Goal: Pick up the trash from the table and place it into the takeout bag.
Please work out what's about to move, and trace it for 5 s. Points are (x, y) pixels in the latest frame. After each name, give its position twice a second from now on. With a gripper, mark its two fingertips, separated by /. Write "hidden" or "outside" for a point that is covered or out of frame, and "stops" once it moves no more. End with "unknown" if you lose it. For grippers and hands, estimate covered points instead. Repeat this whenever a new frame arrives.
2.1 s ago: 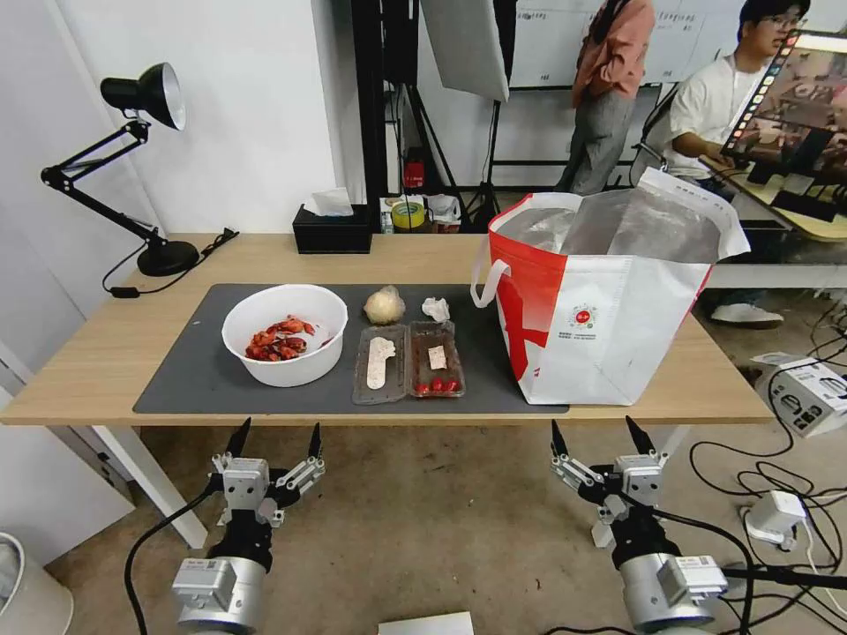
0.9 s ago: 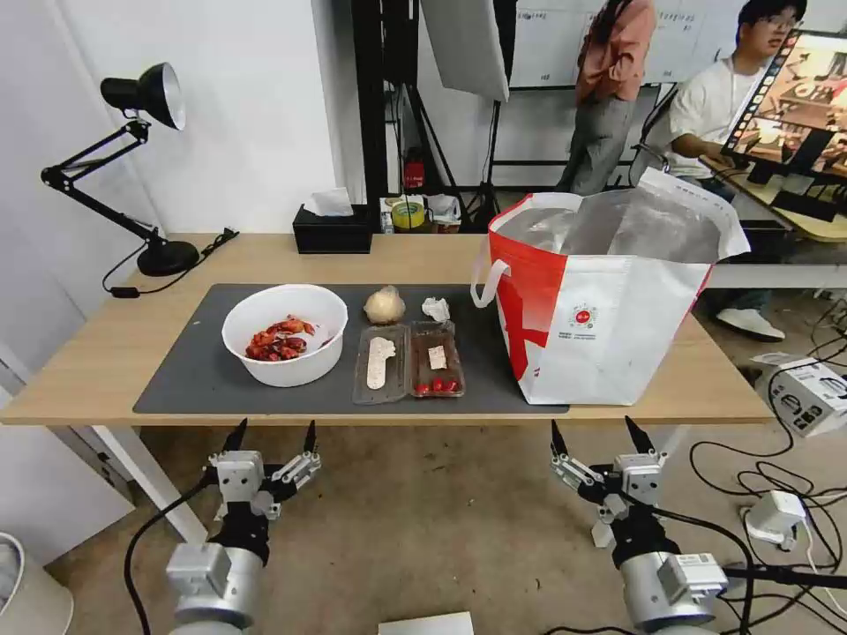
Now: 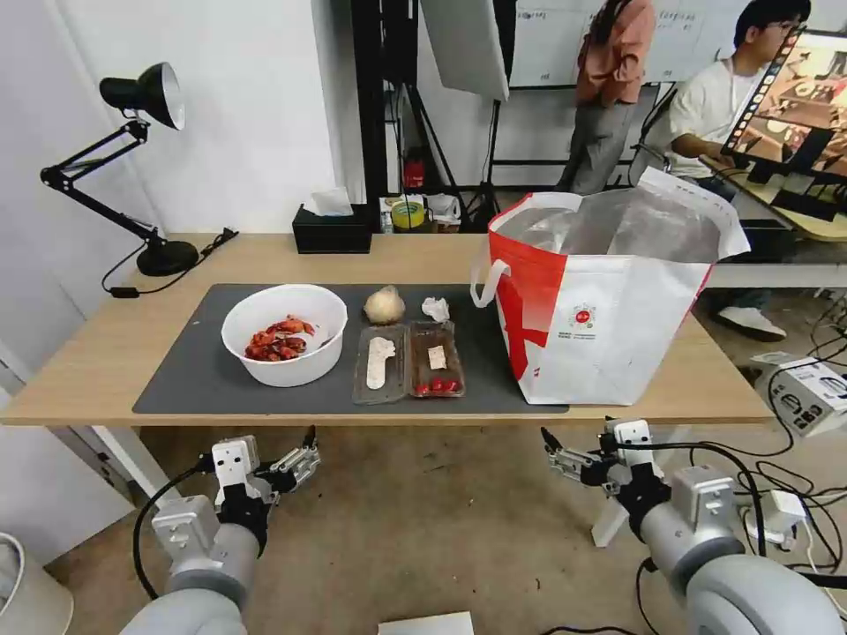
robot's left gripper: (248, 440)/(314, 427) (261, 433)/(322, 414) (310, 430)/(347, 393) (329, 431)/(351, 382) (357, 423)/(378, 376) (381, 412)/(403, 367) (388, 407)/(411, 364) (388, 411)/(411, 368) (386, 408)/(408, 365) stops
robot's right gripper: (609, 421)/(544, 432) (603, 416)/(539, 427) (600, 411)/(537, 424) (582, 403)/(521, 418) (584, 409)/(523, 423) (591, 413)/(530, 425) (591, 408)/(530, 421) (586, 412)/(526, 425) (587, 416)/(527, 428) stops

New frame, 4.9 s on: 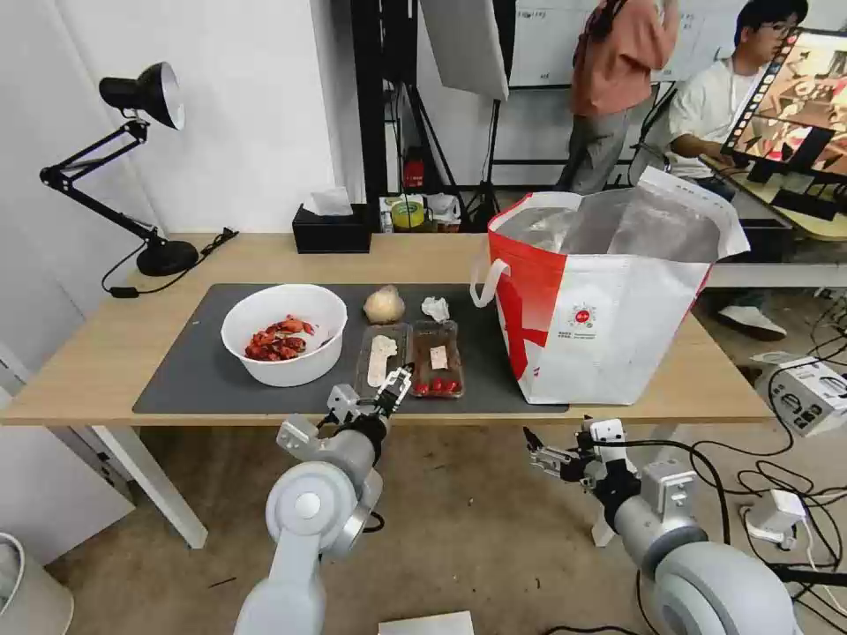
clear plastic clamshell container: (410, 360) (410, 360) (412, 357) (416, 353) (421, 353) (425, 352) (429, 353) (432, 355) stops
robot's left gripper: (391, 406)/(413, 363) (393, 403)/(415, 361) (387, 395)/(408, 351) (388, 376)/(406, 332) (389, 371)/(406, 327) (391, 363)/(408, 319) (401, 363)/(418, 319) (421, 365)/(441, 322) (410, 354)/(441, 321) (405, 334)/(425, 334) (443, 341)/(443, 341)
robot's right gripper: (587, 420)/(526, 431) (588, 425)/(527, 436) (586, 426)/(525, 437) (585, 426)/(524, 437) (585, 426)/(524, 438) (585, 427)/(524, 438) (589, 431)/(528, 442) (604, 435)/(540, 445) (605, 438)/(540, 448) (590, 419)/(528, 427) (580, 418)/(521, 424)

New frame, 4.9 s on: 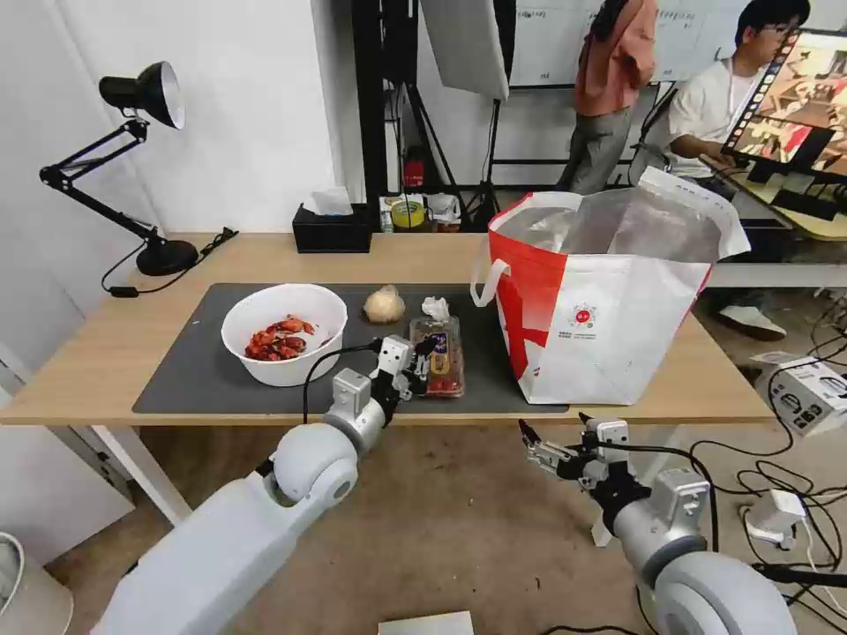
robot's left gripper: (438, 340)/(438, 340) (467, 360)/(467, 360) (451, 359)/(451, 360) (441, 362)/(441, 362) (434, 363)/(435, 363) stops
robot's right gripper: (581, 418)/(521, 424) (573, 418)/(519, 414) (562, 407)/(514, 396) (544, 378)/(509, 356) (512, 368)/(485, 339) (488, 352)/(458, 324) (471, 355)/(438, 328) (459, 356)/(426, 332) (450, 355)/(416, 330) (444, 357)/(415, 337) (437, 358)/(428, 352)

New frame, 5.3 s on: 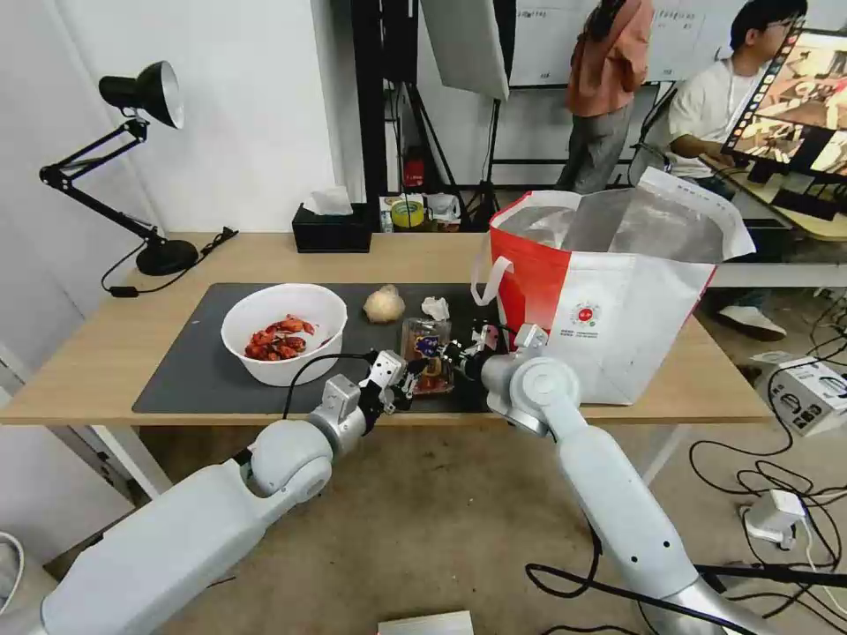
clear plastic clamshell container: (427, 356) (421, 357) (424, 347) (457, 280) (532, 202) (619, 163) (625, 181) (600, 214) hidden hidden hidden
robot's left gripper: (427, 361)/(427, 361) (403, 363)/(403, 363) (358, 368)/(363, 369) (321, 369)/(357, 381) (291, 382)/(349, 396) (303, 393)/(359, 407) (306, 394)/(362, 408) (311, 394)/(367, 409) stops
robot's right gripper: (434, 351)/(434, 351) (429, 347)/(428, 347) (431, 338)/(431, 338) (448, 272)/(448, 272) (538, 190)/(538, 190) (658, 141)/(658, 140) (637, 173)/(637, 172) (614, 206)/(614, 206) (608, 216)/(608, 215) (614, 227)/(597, 214) (621, 220)/(578, 193)

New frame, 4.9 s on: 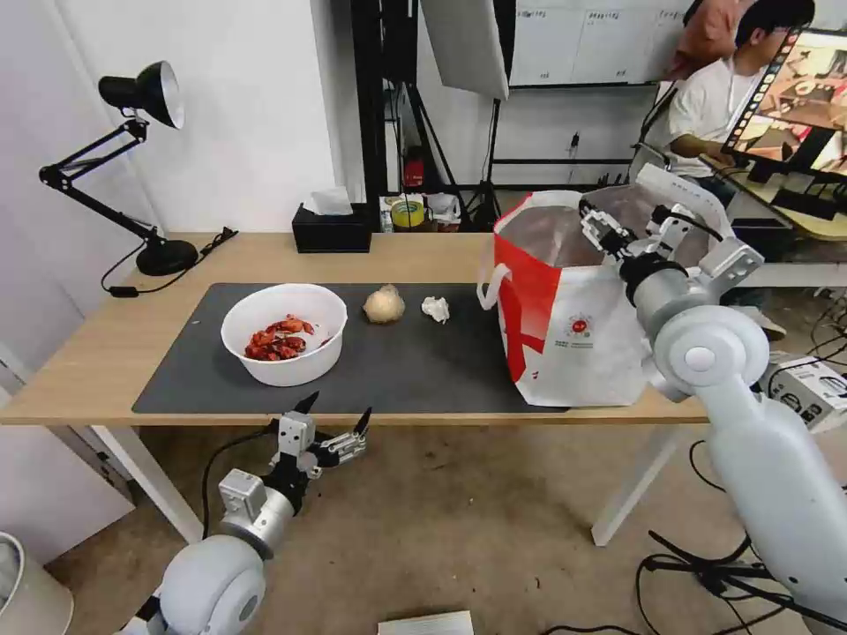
robot's left gripper: (315, 395)/(370, 410) (304, 387)/(360, 401) (288, 380)/(346, 395) (271, 384)/(330, 398) (259, 401)/(318, 413) (255, 410)/(313, 420) stops
robot's right gripper: (619, 227)/(581, 202) (587, 200)/(530, 201) (549, 263)/(491, 287) (542, 348)/(486, 366) (561, 393)/(505, 400) (553, 405)/(497, 412) (546, 411)/(490, 419) (542, 407)/(486, 416) (508, 385)/(453, 400) (482, 348)/(429, 362) (459, 331)/(406, 339)

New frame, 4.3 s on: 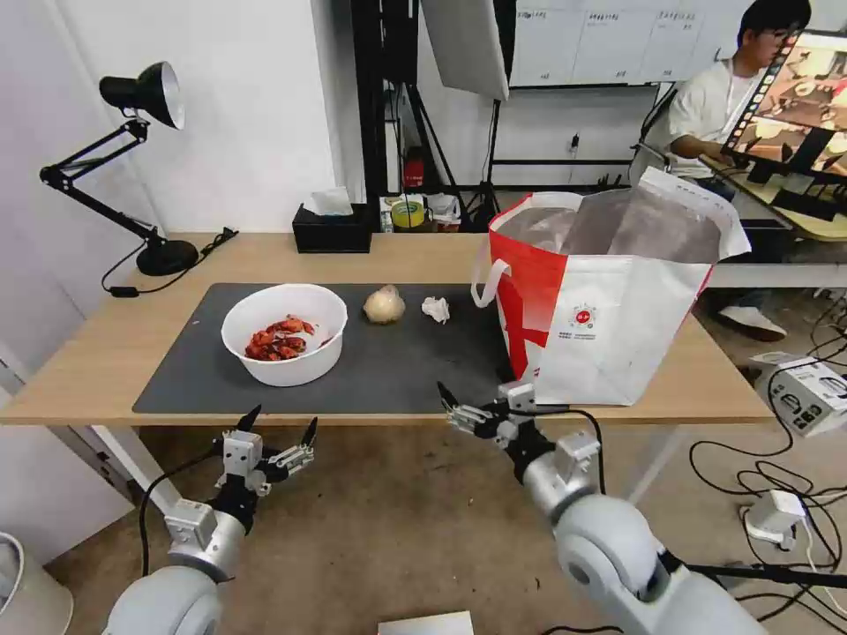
robot's left gripper: (258, 409)/(317, 420) (257, 410)/(317, 421) (257, 414)/(316, 425) (259, 414)/(318, 425) (262, 419)/(321, 430) (264, 424)/(323, 434) stops
robot's right gripper: (495, 371)/(441, 387) (470, 337)/(417, 348) (456, 326)/(403, 332) (464, 309)/(411, 311) (466, 306)/(414, 306) (451, 299)/(400, 299) (443, 296)/(393, 294) (446, 295)/(397, 293) (454, 297)/(406, 294) (460, 299)/(413, 296) (459, 300)/(413, 298)

